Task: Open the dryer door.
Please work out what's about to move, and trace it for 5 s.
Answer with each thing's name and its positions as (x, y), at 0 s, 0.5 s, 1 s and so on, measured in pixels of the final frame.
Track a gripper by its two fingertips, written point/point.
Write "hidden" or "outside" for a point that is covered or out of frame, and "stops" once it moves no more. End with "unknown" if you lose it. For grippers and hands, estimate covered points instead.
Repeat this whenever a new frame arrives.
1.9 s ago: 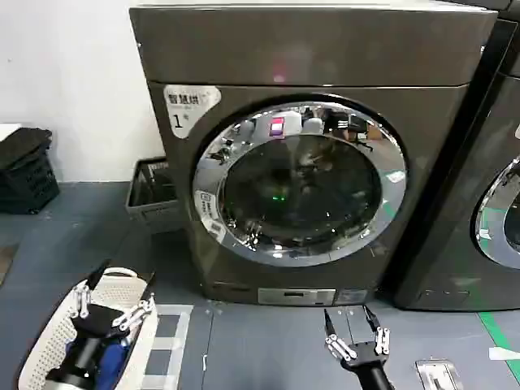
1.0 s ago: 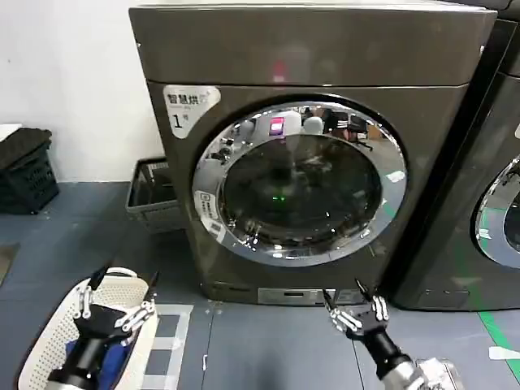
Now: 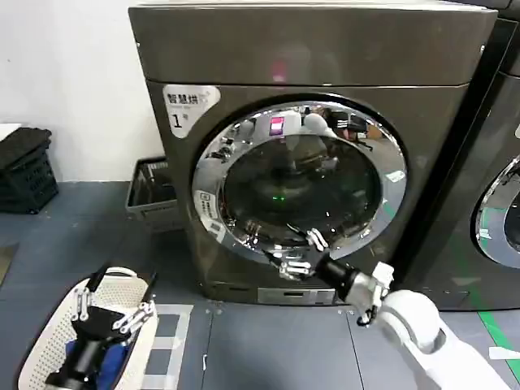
round chrome and glass dryer door: (300, 184) (300, 184) (300, 184) (300, 184) (299, 184) (298, 188) (297, 196) (297, 205) (300, 219) (305, 230) (310, 237)
left gripper: (110, 261)/(156, 273) (106, 260)/(153, 271) (106, 260)/(154, 272) (110, 260)/(158, 273) (111, 261)/(158, 274) (116, 257)/(160, 269) (120, 239)/(157, 249) (129, 224)/(159, 234) (147, 215)/(173, 229) (173, 216)/(195, 236) (204, 226)/(223, 253)
right gripper: (262, 250)/(287, 224) (239, 242)/(261, 218) (219, 231)/(242, 207) (205, 230)/(226, 205) (198, 231)/(218, 205) (196, 242)/(217, 214) (200, 268)/(219, 231) (214, 296)/(223, 253) (236, 333)/(234, 283) (264, 347)/(265, 294) (315, 322)/(323, 279)

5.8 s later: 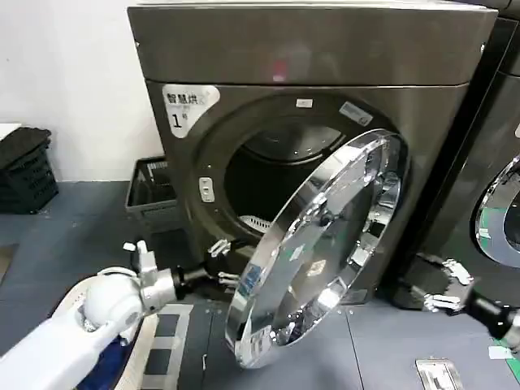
round chrome and glass dryer door: (318, 247) (366, 261) (415, 275) (458, 285) (479, 279) (494, 266) (503, 247) (502, 233) (502, 247) stops
left gripper: (253, 241)/(268, 281) (288, 246)/(305, 286) (322, 251)/(341, 290) (355, 254)/(376, 293) (384, 249)/(404, 288) (411, 242)/(433, 279) (431, 233)/(457, 269) (426, 228)/(452, 263) (397, 214)/(423, 250) (335, 216)/(356, 254) (256, 236)/(267, 276)

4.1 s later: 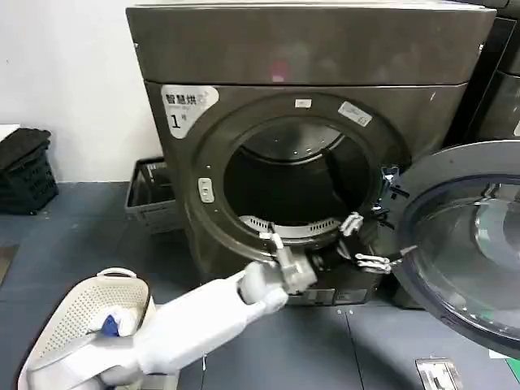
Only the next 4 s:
left gripper: (390, 211)/(417, 247) (321, 218)/(340, 256) (240, 241)/(249, 281) (158, 264)/(158, 305) (96, 281)/(87, 323) (67, 287)/(53, 328) (59, 288)/(42, 327) (61, 292)/(42, 331) (62, 297)/(42, 335)

